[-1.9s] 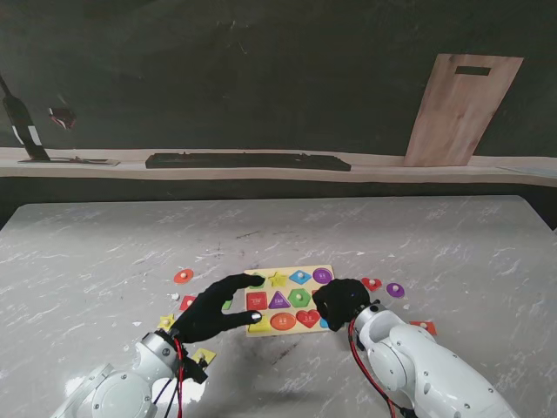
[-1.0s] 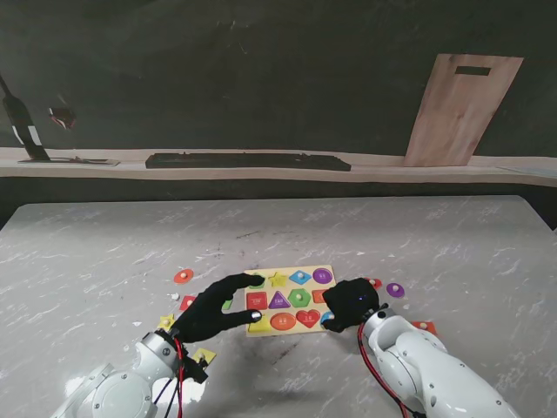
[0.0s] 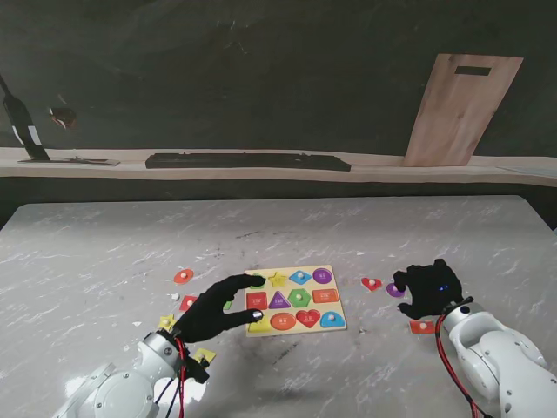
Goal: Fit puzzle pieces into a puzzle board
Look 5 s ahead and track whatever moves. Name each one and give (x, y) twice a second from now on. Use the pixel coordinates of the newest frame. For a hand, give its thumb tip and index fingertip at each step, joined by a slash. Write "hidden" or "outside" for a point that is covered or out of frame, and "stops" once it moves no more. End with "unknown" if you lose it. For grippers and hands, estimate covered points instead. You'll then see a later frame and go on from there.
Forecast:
red heart piece: (372, 284) (372, 284) (372, 284) (372, 284) (371, 283) (370, 283) (362, 285) (329, 302) (308, 319) stops
right hand: (400, 307)/(400, 288) (392, 299)/(390, 283) (383, 292)/(380, 278) (375, 285)/(371, 273) (374, 284)/(370, 274) (373, 284)/(370, 276) (365, 286)/(363, 279) (335, 302)/(331, 295) (314, 319)/(311, 312) stops

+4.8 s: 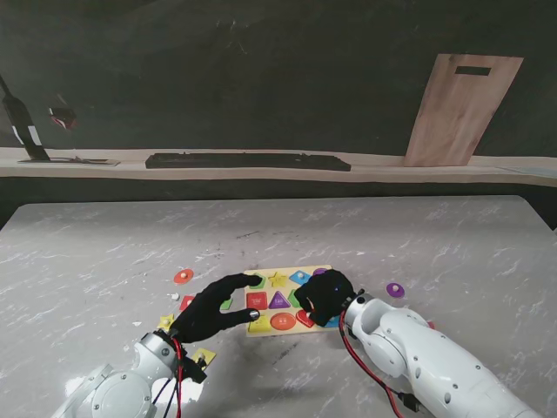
right hand: (312, 316)/(308, 310) (310, 318)/(306, 311) (311, 318)/(307, 312) (311, 319)/(307, 313) (310, 320)/(307, 313) (307, 321)/(311, 305) (331, 297)/(333, 276) (373, 277)/(382, 265) (384, 282)/(393, 274) (388, 287)/(395, 279) (389, 288)/(396, 282)

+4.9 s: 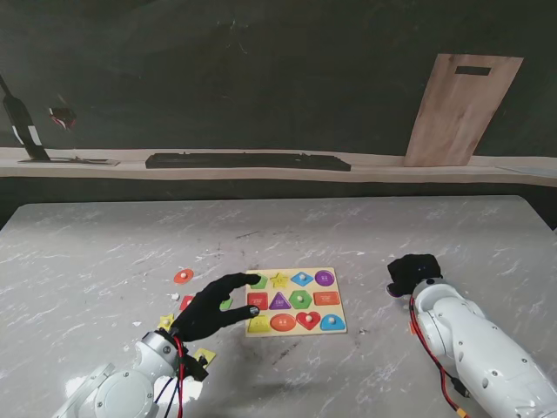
purple circle piece: (395, 290) (394, 288) (384, 284) (350, 279) (325, 277) stops
right hand: (389, 288)/(396, 282) (388, 287)/(394, 281) (379, 282)/(384, 276) (347, 276)/(352, 270) (322, 274)/(326, 267) (319, 276)/(324, 269) (316, 277)/(325, 269) (330, 276)/(341, 267) (376, 293)/(380, 279) (400, 308)/(398, 294) (415, 321)/(409, 306)

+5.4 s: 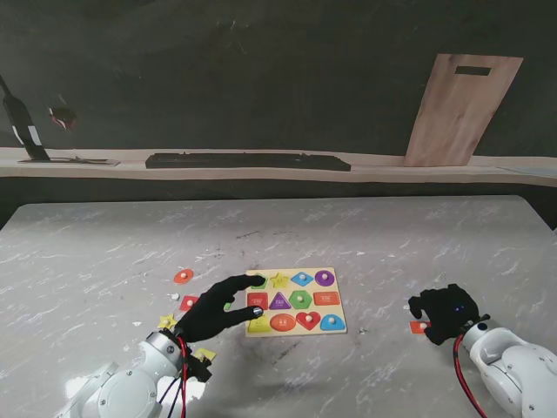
orange rectangle piece: (423, 327) (422, 325) (418, 326) (372, 300) (338, 294) (327, 298) stops
right hand: (426, 331)/(417, 315) (424, 327)/(419, 317) (419, 326)/(415, 318) (372, 300)/(368, 293) (338, 295)/(334, 287) (328, 299)/(324, 291) (327, 299)/(323, 291) (324, 300)/(321, 292) (321, 300)/(323, 291) (320, 298)/(329, 289) (319, 293)/(327, 279)

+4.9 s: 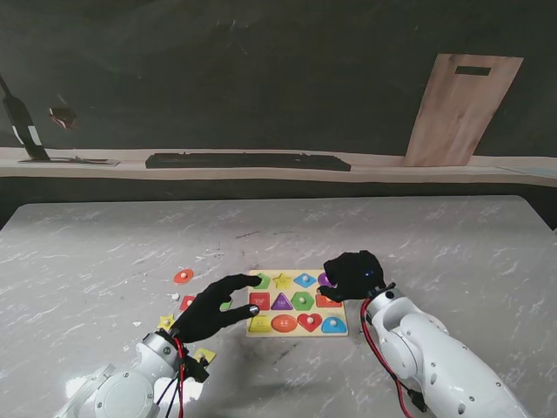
left hand: (257, 310)/(259, 280) (255, 311)/(258, 280) (248, 311)/(252, 277) (238, 312)/(240, 277) (212, 327)/(212, 292) (177, 350)/(171, 321) (161, 359)/(146, 347) (163, 358)/(152, 346) (166, 357)/(157, 347) (167, 357)/(159, 347) (169, 357)/(161, 349)
right hand: (320, 290)/(332, 281) (313, 303)/(308, 269) (325, 318)/(315, 273) (327, 318)/(320, 277) (329, 322)/(321, 280) (327, 322)/(320, 284) (324, 323)/(317, 287) (324, 322)/(318, 287) stops

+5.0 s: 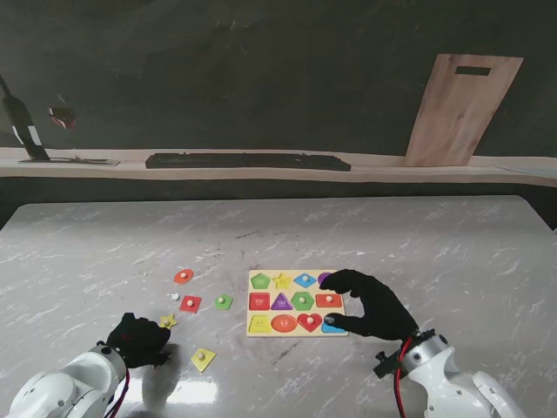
purple triangle piece: (159, 357) hidden hidden hidden hidden hidden (270, 302) (280, 299) stops
left hand: (169, 357)/(161, 349) (171, 356)/(164, 349) (182, 349)/(176, 342) (201, 335)/(195, 328) (225, 320)/(221, 312) (252, 304)/(252, 295) (274, 302)/(275, 292) (285, 300)/(287, 291) (288, 302)/(290, 294) stops
right hand: (326, 320)/(322, 286) (326, 319)/(322, 286) (328, 319)/(323, 286) (330, 320)/(325, 286) (332, 321)/(326, 287) (332, 321)/(326, 287) (335, 317)/(328, 285) (337, 313)/(330, 284) stops

